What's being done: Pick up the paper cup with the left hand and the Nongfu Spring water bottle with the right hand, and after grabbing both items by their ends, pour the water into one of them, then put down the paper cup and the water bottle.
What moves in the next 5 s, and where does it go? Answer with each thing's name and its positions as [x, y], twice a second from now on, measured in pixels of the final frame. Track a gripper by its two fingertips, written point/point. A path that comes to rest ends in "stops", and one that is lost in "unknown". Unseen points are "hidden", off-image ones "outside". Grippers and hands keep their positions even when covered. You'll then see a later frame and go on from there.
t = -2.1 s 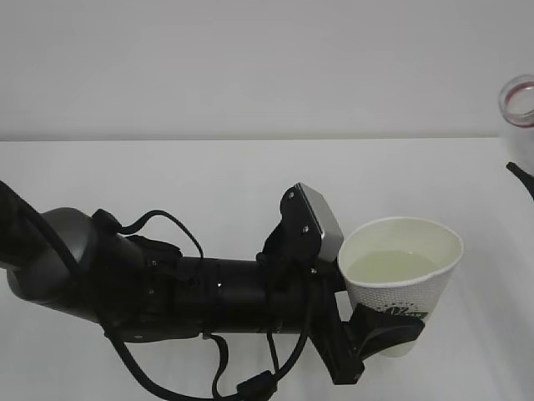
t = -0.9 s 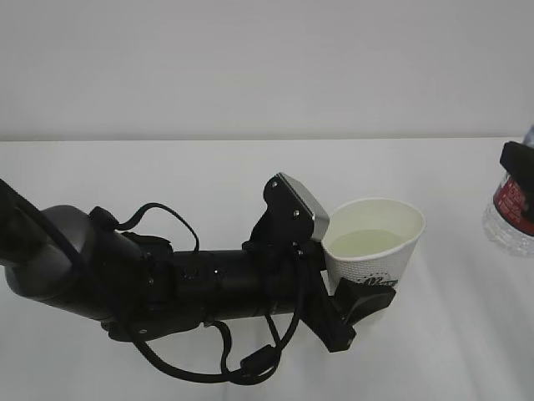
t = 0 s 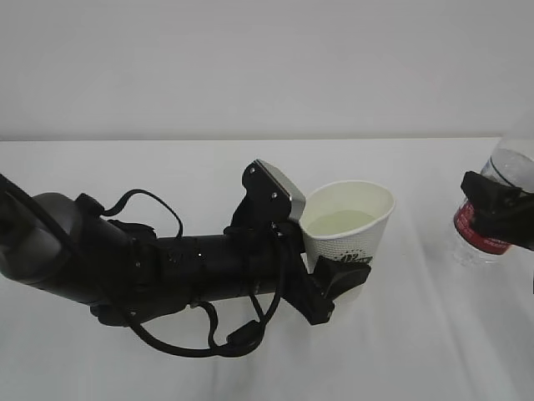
white paper cup: [345, 236] [347, 237] [347, 237] [347, 237] [347, 237] [347, 237] [347, 237] [347, 237] [347, 237] [339, 225] [319, 210]
clear water bottle with red label: [504, 186] [494, 173] [485, 172] [481, 174] [479, 175] [478, 176] [477, 176] [475, 179] stops
robot's left gripper: [342, 243]/[371, 272] [343, 242]/[370, 273] [342, 242]/[370, 272] [342, 242]/[369, 272] [342, 242]/[369, 272] [342, 242]/[369, 272] [342, 242]/[369, 272] [342, 242]/[369, 272] [342, 242]/[369, 272] [334, 232]/[364, 258] [319, 219]/[350, 240]
robot's right gripper: [465, 182]/[503, 180] [455, 168]/[491, 167] [443, 177]/[477, 176] [440, 182]/[474, 181] [438, 182]/[476, 181] [434, 179]/[480, 177] [430, 179]/[478, 176] [433, 194]/[482, 191] [442, 208]/[493, 205] [459, 209]/[514, 205] [471, 197]/[528, 192]

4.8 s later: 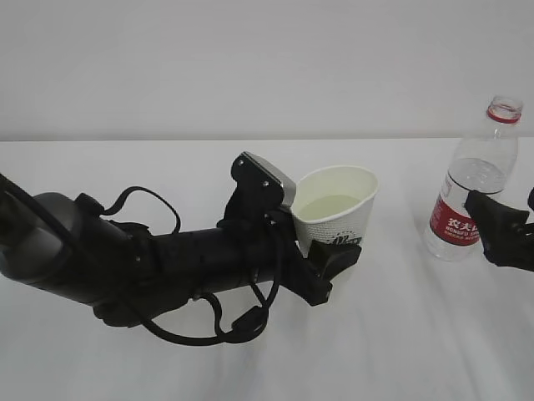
white paper cup: [333, 219] [303, 200] [271, 195] [234, 196] [197, 187] [161, 177] [126, 168] [98, 173] [98, 176] [109, 178] [112, 191]
robot's left gripper: [330, 228]/[360, 252] [299, 207]/[329, 225] [276, 214]/[305, 231] [235, 205]/[262, 218] [194, 196]/[221, 206] [160, 187]/[188, 193] [127, 179]/[157, 182] [101, 185]/[133, 186] [102, 190]/[134, 192] [111, 188]/[142, 192] [114, 201]/[145, 205]
robot's right gripper: [470, 199]/[526, 195] [470, 197]/[527, 192] [463, 200]/[519, 193] [463, 200]/[518, 193] stops

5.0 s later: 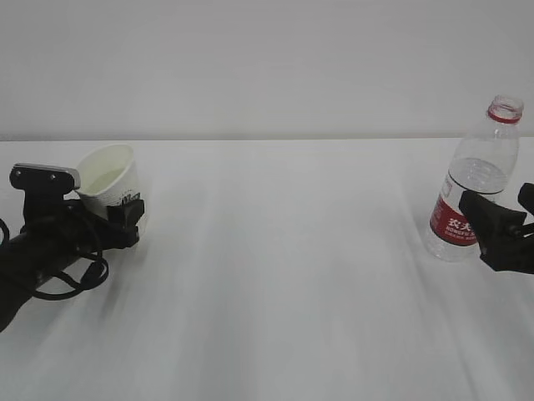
robot's left gripper: [114, 201]/[145, 205] [114, 201]/[144, 205] [109, 204]/[150, 202] [109, 207]/[150, 205] [103, 218]/[143, 217] [96, 220]/[133, 219] [100, 213]/[136, 213] [84, 245]/[121, 246] [79, 246]/[117, 248] [70, 212]/[108, 213] [59, 182]/[97, 182]
robot's right gripper: [463, 200]/[515, 193] [463, 200]/[514, 193] [463, 200]/[514, 193] [464, 200]/[514, 193] [465, 200]/[515, 193] [465, 200]/[515, 193] [464, 200]/[514, 193] [459, 202]/[508, 194] [474, 181]/[525, 174] [473, 147]/[524, 141] [483, 120]/outside

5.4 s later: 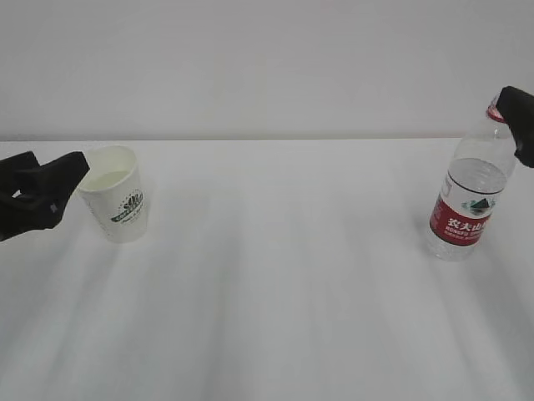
robot's left gripper: [44, 156]/[83, 155] [29, 141]/[69, 138] [25, 122]/[67, 122] outside/[34, 82] outside outside outside stops
robot's right gripper: [501, 97]/outside [528, 59]/outside outside outside outside outside stops

